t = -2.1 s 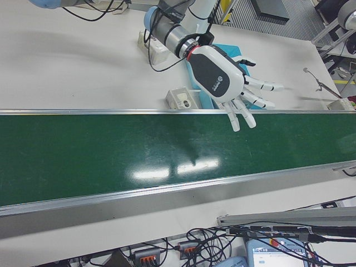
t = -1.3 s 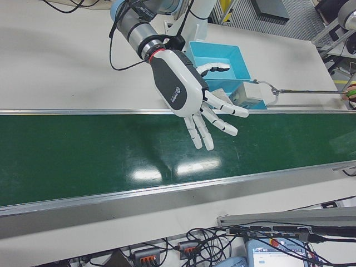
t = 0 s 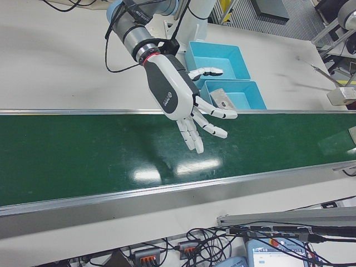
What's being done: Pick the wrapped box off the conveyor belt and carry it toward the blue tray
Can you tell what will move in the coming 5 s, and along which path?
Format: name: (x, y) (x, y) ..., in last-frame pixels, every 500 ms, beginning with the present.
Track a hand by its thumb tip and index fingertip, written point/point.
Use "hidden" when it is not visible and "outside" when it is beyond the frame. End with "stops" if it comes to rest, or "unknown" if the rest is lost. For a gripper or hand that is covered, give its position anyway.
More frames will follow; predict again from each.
wrapped white box: (355, 131) (355, 131) (355, 131) (355, 131) (353, 131) (348, 131) (343, 131) (338, 131) (333, 131) (328, 132) (323, 132)
white box with printed picture: (153, 48) (153, 48) (153, 48) (153, 48) (153, 48) (153, 48) (154, 46) (157, 42) (249, 49) (293, 74) (328, 99)
metal reacher with green handle: (330, 78) (332, 94) (332, 105) (330, 100) (294, 83) (248, 64) (228, 54) (229, 52) (297, 50) (316, 65) (327, 82)
human hand: outside outside outside outside outside (289, 62)/(285, 78) (290, 62)/(287, 78) (291, 62)/(291, 76) (336, 59)/(331, 71) (345, 75)/(340, 84) (350, 91)/(345, 99)

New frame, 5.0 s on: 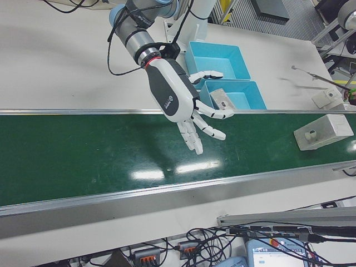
wrapped white box: (323, 132) (318, 132) (312, 132) (304, 133) (295, 133) (286, 133) (279, 134) (272, 134) (264, 134) (256, 134) (247, 135)
white box with printed picture: (328, 99) (330, 102) (331, 105) stops
metal reacher with green handle: (327, 82) (323, 86) (319, 91) stops
five-fingered robot hand: (223, 75)/(234, 113) (224, 75)/(234, 113) (224, 75)/(234, 113) (224, 76)/(234, 113) (219, 86)/(228, 126) (215, 96)/(222, 140) (216, 98)/(224, 141) (218, 99)/(226, 141) (219, 100)/(227, 141) stops

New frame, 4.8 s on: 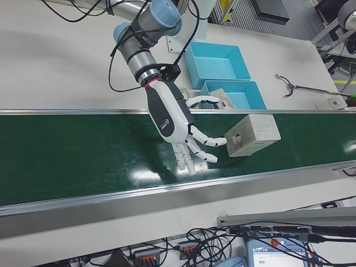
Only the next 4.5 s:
wrapped white box: (252, 135) (241, 135) (231, 135) (223, 135) (215, 134) (231, 114) (248, 92) (260, 76) (264, 69) (267, 63)
five-fingered robot hand: (219, 100)/(226, 141) (222, 102)/(228, 146) (224, 105)/(229, 149) (222, 108)/(227, 149) (221, 112)/(225, 149) (235, 93)/(241, 130) (250, 73)/(257, 110) (261, 57)/(271, 93) (262, 52)/(277, 79) (263, 46)/(282, 66)

